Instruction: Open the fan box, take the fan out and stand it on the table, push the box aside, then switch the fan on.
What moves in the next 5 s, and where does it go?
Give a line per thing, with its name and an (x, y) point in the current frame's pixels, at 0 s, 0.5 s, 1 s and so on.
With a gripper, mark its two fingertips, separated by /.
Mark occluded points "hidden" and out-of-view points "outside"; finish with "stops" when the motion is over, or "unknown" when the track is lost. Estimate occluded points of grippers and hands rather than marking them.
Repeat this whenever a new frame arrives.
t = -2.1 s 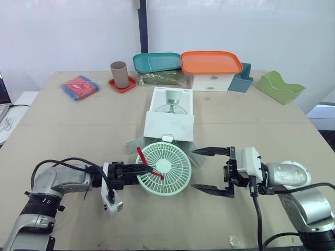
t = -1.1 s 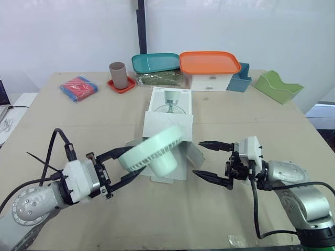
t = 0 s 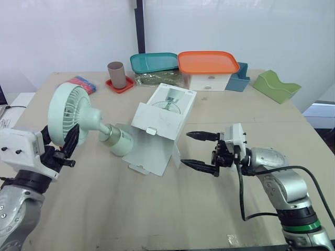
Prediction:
mint green desk fan: (86, 119) (65, 104) (85, 109) (88, 109) (88, 108) (84, 106) (85, 107) (85, 107) (85, 107) stops
left gripper: (57, 122)/(79, 124) (38, 107)/(59, 107) (61, 107)/(81, 108) (65, 105)/(84, 106) (63, 102)/(83, 103) (60, 109)/(86, 112) (60, 116)/(88, 119) (65, 141)/(89, 144) (103, 151)/(118, 166) (130, 157)/(139, 180) (135, 157)/(144, 180)
right gripper: (186, 134)/(181, 161) (185, 136)/(180, 162) (185, 135)/(179, 161) (186, 132)/(179, 158) (187, 129)/(179, 154) (187, 129)/(179, 154) (186, 132)/(179, 157) (187, 135)/(180, 161) (181, 136)/(167, 153) (177, 136)/(162, 145) (177, 137)/(169, 140)

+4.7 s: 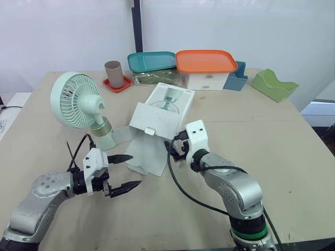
white cardboard fan box: (158, 127) (159, 125) (159, 125) (180, 126) (235, 132) (248, 131) (247, 128) (246, 128) (248, 129) stops
left gripper: (133, 157)/(142, 181) (135, 156)/(145, 180) (135, 155)/(146, 178) (138, 155)/(149, 179) (139, 154)/(150, 178) (139, 154)/(149, 178) (142, 159)/(150, 184) (146, 164)/(154, 192) (140, 158)/(150, 182) (119, 149)/(136, 166) (98, 140)/(122, 150)
right gripper: (175, 137)/(164, 141) (178, 137)/(173, 139) (184, 135)/(181, 136) (204, 136)/(201, 137) (260, 146)/(257, 147) (274, 145)/(271, 147) (273, 141)/(270, 143) (275, 139)/(265, 141) (265, 135)/(246, 140) (231, 130)/(216, 142) (197, 125)/(187, 144)

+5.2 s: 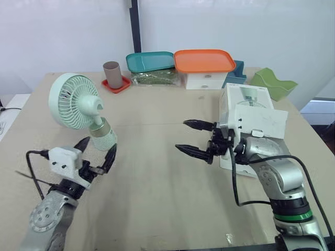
mint green desk fan: (81, 109) (81, 109) (81, 109) (81, 109) (81, 109) (81, 109) (83, 108) (105, 111) (132, 115) (145, 117) (146, 117)
left gripper: (90, 136)/(117, 143) (54, 130)/(85, 131) (44, 121)/(75, 123) (51, 118)/(80, 121) (57, 115)/(85, 118) (61, 113)/(84, 115) (63, 113)/(85, 114) (86, 116)/(107, 117) (114, 119)/(133, 121) (127, 120)/(146, 124) (128, 121)/(147, 124)
right gripper: (183, 122)/(175, 145) (181, 124)/(174, 147) (182, 125)/(175, 149) (183, 125)/(175, 148) (183, 124)/(175, 147) (184, 124)/(175, 147) (184, 123)/(175, 146) (177, 123)/(167, 144) (169, 122)/(156, 141) (162, 122)/(152, 134) (160, 123)/(151, 131)

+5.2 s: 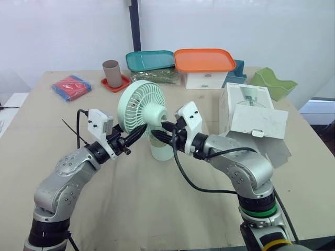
mint green desk fan: (146, 117) (146, 117) (145, 117) (149, 118) (149, 126) (148, 169) (143, 155) (142, 157) (140, 160) stops
left gripper: (129, 121)/(148, 124) (129, 121)/(147, 124) (126, 116)/(154, 127) (121, 124)/(139, 139) (115, 148)/(125, 166) (120, 162)/(131, 184) (137, 173)/(138, 179) (140, 177)/(140, 180) (142, 177)/(142, 181) (144, 178)/(145, 181) (147, 178)/(147, 181)
right gripper: (161, 123)/(151, 131) (160, 124)/(153, 130) (159, 125)/(153, 130) (161, 126)/(155, 132) (161, 133)/(157, 141) (157, 168)/(157, 179) (153, 156)/(152, 167) (151, 158)/(150, 168) (149, 161)/(148, 171) stops

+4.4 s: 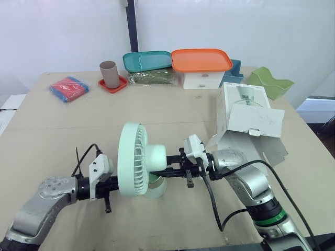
mint green desk fan: (142, 162) (142, 162) (143, 161) (143, 161) (144, 161) (144, 160) (144, 160) (143, 155) (144, 135) (146, 120) (149, 122)
left gripper: (143, 178)/(144, 181) (146, 178)/(147, 181) (148, 178)/(149, 181) (149, 178)/(149, 181) (149, 178)/(149, 181) (149, 178)/(149, 181) (138, 172)/(143, 184) (125, 163)/(134, 186) (121, 158)/(131, 182) (124, 154)/(135, 177) (126, 154)/(137, 177)
right gripper: (151, 163)/(150, 173) (151, 163)/(150, 173) (152, 162)/(151, 172) (152, 162)/(152, 172) (152, 162)/(152, 172) (153, 162)/(152, 172) (153, 162)/(152, 172) (152, 156)/(152, 166) (153, 139)/(152, 147) (154, 124)/(153, 131) (156, 123)/(155, 134)

